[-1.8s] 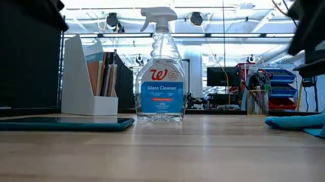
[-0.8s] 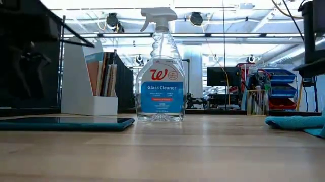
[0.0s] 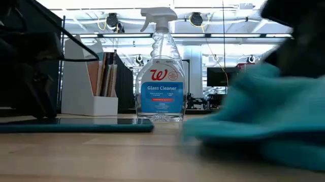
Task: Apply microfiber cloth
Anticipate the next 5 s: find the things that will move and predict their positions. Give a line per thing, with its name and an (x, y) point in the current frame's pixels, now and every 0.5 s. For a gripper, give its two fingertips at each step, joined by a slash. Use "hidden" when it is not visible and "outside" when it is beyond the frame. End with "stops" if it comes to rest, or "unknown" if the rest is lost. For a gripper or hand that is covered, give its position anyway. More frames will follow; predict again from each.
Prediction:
teal microfiber cloth: (269, 117) (126, 106) (67, 112) (67, 119) (66, 132) (64, 129) (77, 120) (120, 109) (152, 110) (147, 115) (148, 109)
tablet in teal case: (76, 125) (88, 125) (88, 125) (87, 125) (91, 125) (93, 124) (94, 123) hidden (61, 129) (61, 129) (67, 128)
left gripper: (40, 118)/(53, 118) (51, 118)/(64, 118) (51, 118)/(64, 118) (50, 118)/(63, 118) (54, 119)/(67, 118) (54, 118)/(68, 118) (49, 117)/(64, 116) (31, 111)/(52, 108) (20, 110)/(45, 106) (24, 120)/(45, 120) (26, 105)/(44, 104)
right gripper: (258, 71)/(264, 75) (111, 59)/(118, 64) (54, 88)/(60, 92) (56, 111)/(62, 113) (36, 109)/(43, 112) (37, 108)/(45, 111) (60, 84)/(67, 87) (114, 68)/(120, 71) (142, 103)/(148, 106) (130, 112)/(136, 115) (139, 62)/(147, 66)

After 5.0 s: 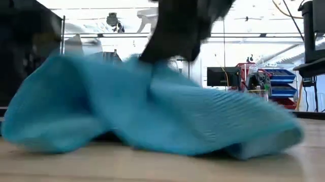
teal microfiber cloth: (148, 109) (259, 101) (259, 103) stops
left gripper: (26, 105)/(44, 104) (60, 56)/(66, 54) (84, 52)/(89, 50) (104, 48)/(108, 45) (102, 57)/(106, 54) (96, 50)/(99, 47) (86, 61)/(88, 58) (76, 40)/(79, 37) stops
right gripper: (139, 62)/(147, 66) (246, 57)/(253, 58) (230, 38)/(234, 40) (219, 30)/(222, 33) (235, 65)/(237, 68) (242, 54)/(244, 57) (248, 52)/(250, 55) stops

